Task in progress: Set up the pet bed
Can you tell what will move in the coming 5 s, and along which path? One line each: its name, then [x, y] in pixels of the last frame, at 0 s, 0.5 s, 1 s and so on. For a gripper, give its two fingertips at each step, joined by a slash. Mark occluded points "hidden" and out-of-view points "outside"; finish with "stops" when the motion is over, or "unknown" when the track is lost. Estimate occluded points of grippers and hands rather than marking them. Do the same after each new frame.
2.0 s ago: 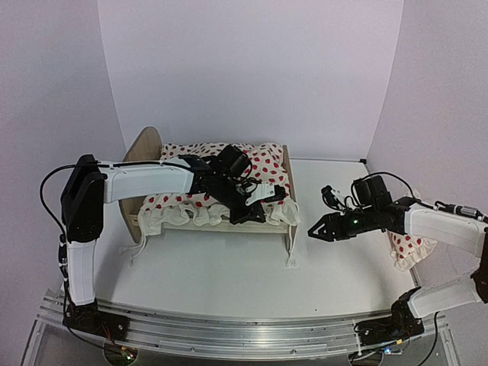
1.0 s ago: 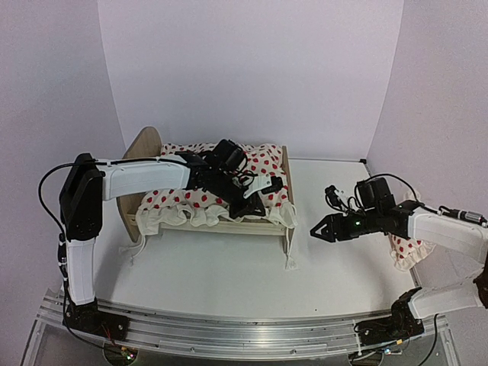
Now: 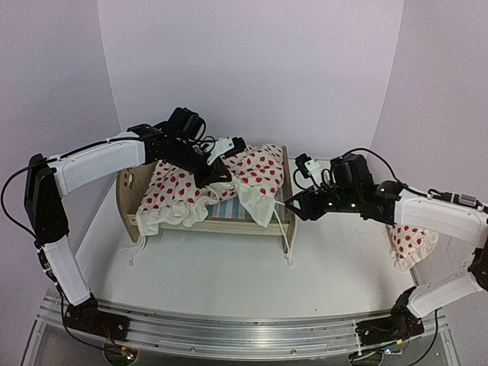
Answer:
robot's left gripper: [231, 179]/[231, 179] [231, 177]/[231, 178] [229, 179]/[229, 180] [229, 178]/[229, 179] [229, 179]/[229, 179] [227, 180]/[227, 181] [227, 181]/[227, 181] [227, 186]/[227, 186] [229, 200]/[230, 203] [230, 215]/[232, 232] [230, 227]/[230, 231]
robot's right gripper: [287, 204]/[301, 196] [286, 208]/[292, 201] [290, 180]/[291, 180] [278, 164]/[279, 164] [274, 160]/[275, 159] [273, 160]/[273, 159] [282, 166]/[282, 166] [284, 197]/[284, 197] [275, 212]/[291, 204] [292, 213]/[313, 207] [296, 235]/[316, 229]

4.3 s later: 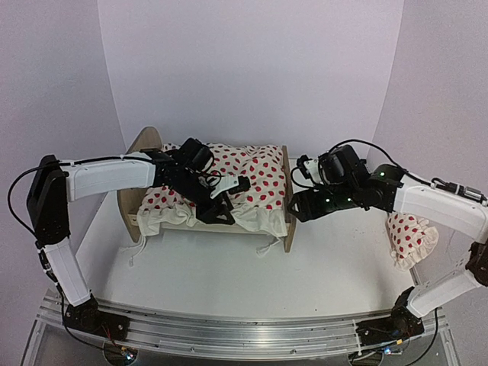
wooden pet bed frame: [205, 194] [207, 193] [210, 193] [209, 192] [208, 192] [208, 191] [202, 191] [193, 192] [191, 192] stops
large strawberry-print cushion with ties: [217, 188] [218, 185] [219, 183] [215, 177] [213, 177] [212, 176] [207, 176] [200, 181] stops
robot's left gripper: [231, 209]/[233, 223] [229, 223]/[230, 235] [240, 222]/[241, 225] [244, 212]/[245, 215] [246, 208]/[247, 210] [247, 205]/[248, 207] [241, 203]/[242, 205] [221, 218]/[222, 221] [216, 200]/[217, 217] [236, 258]/[237, 270] [246, 262]/[248, 276]
robot's right gripper: [288, 209]/[309, 202] [295, 227]/[315, 221] [294, 256]/[304, 250] [286, 237]/[302, 232] [276, 223]/[296, 221] [289, 215]/[291, 215] [293, 227]/[294, 227] [277, 252]/[278, 252] [269, 266]/[270, 266] [273, 272]/[276, 273] [282, 270]/[290, 271]

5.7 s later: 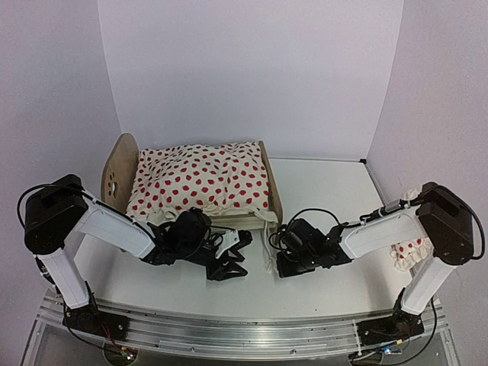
robot's left gripper: [243, 260]/[246, 273] [262, 265]/[263, 280] [271, 261]/[277, 270] [269, 262]/[273, 265] [254, 251]/[254, 251] [252, 245]/[252, 245] [248, 244]/[248, 244] [251, 246]/[251, 246] [252, 245]/[252, 245] [253, 242]/[258, 245] [255, 229]/[267, 234]
robot's right gripper: [280, 268]/[280, 268] [289, 252]/[290, 251] [303, 252]/[303, 252] [305, 250]/[305, 250] [292, 264]/[292, 264] [261, 275]/[264, 274] [268, 245]/[276, 243] [258, 255]/[267, 244] [252, 245]/[253, 243] [260, 243]/[261, 242] [271, 243]/[271, 243]

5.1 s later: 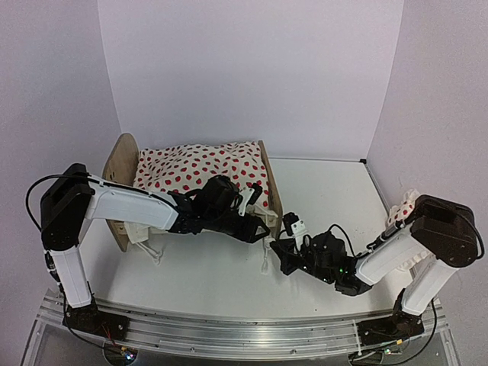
robot's left gripper: [255, 228]/[268, 232] [256, 237]/[268, 238] [264, 231]/[273, 231] [262, 233]/[262, 233] [251, 234]/[251, 234] [252, 237]/[253, 237] [254, 237]/[254, 237] [245, 240]/[253, 244] [226, 227]/[230, 239] [235, 216]/[232, 232] [240, 221]/[236, 232]
robot's right gripper: [272, 243]/[272, 242] [274, 244]/[275, 244] [275, 248]/[276, 247] [277, 243]/[278, 243] [267, 231]/[268, 231] [267, 229]/[267, 229] [252, 233]/[253, 232] [246, 230]/[247, 229] stops

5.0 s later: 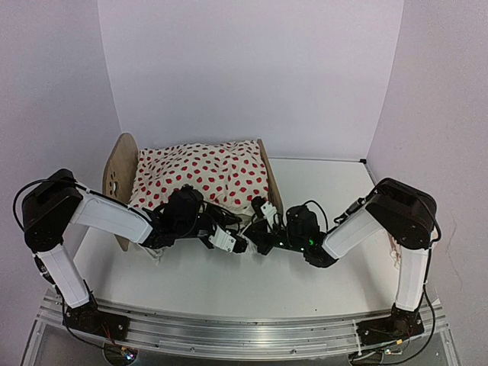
robot's left gripper: [240, 220]/[236, 231] [242, 223]/[241, 226] [241, 223]/[241, 224] [241, 221]/[241, 221] [241, 220]/[241, 221] [228, 213]/[228, 213] [215, 235]/[215, 235] [224, 241]/[224, 247] [249, 240]/[263, 250] [255, 230]/[268, 235] [265, 224]/[265, 224]
robot's right gripper: [242, 230]/[243, 229] [244, 229]/[244, 228] [250, 236]/[258, 230] [247, 250]/[263, 241] [255, 242]/[256, 241] [298, 220]/[298, 220] [330, 204]/[331, 204] [314, 208]/[314, 208] [307, 211]/[308, 211] [304, 209]/[305, 209] [306, 206]/[306, 206]

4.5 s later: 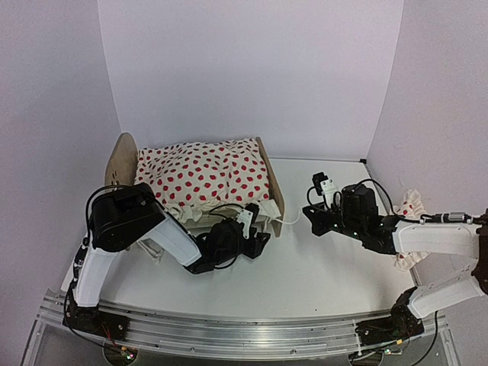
wooden pet bed frame: [192, 191] [192, 191] [192, 191] [192, 191] [192, 191] [192, 191] [192, 191] [192, 191] [193, 191] [197, 192] [249, 198]
large strawberry-print cushion with ties: [202, 181] [202, 181] [202, 181] [202, 181] [202, 181] [202, 181] [202, 181] [202, 181] [203, 182] [207, 183] [255, 191]
robot's left gripper: [255, 230]/[268, 235] [265, 224]/[265, 224] [255, 239]/[255, 239] [250, 242]/[258, 245] [229, 263]/[234, 279] [181, 187]/[187, 209] [147, 129]/[164, 147] [151, 136]/[168, 154] [102, 128]/[126, 143] [112, 136]/[134, 149] [171, 137]/[188, 153]
robot's right gripper: [304, 209]/[305, 209] [306, 206]/[306, 206] [310, 170]/[311, 169] [302, 191]/[305, 190] [310, 234]/[338, 236] [265, 162]/[287, 164] [342, 184]/[363, 189] [326, 210]/[352, 212] [258, 163]/[276, 160] [276, 180]/[283, 179] [333, 191]/[345, 190]

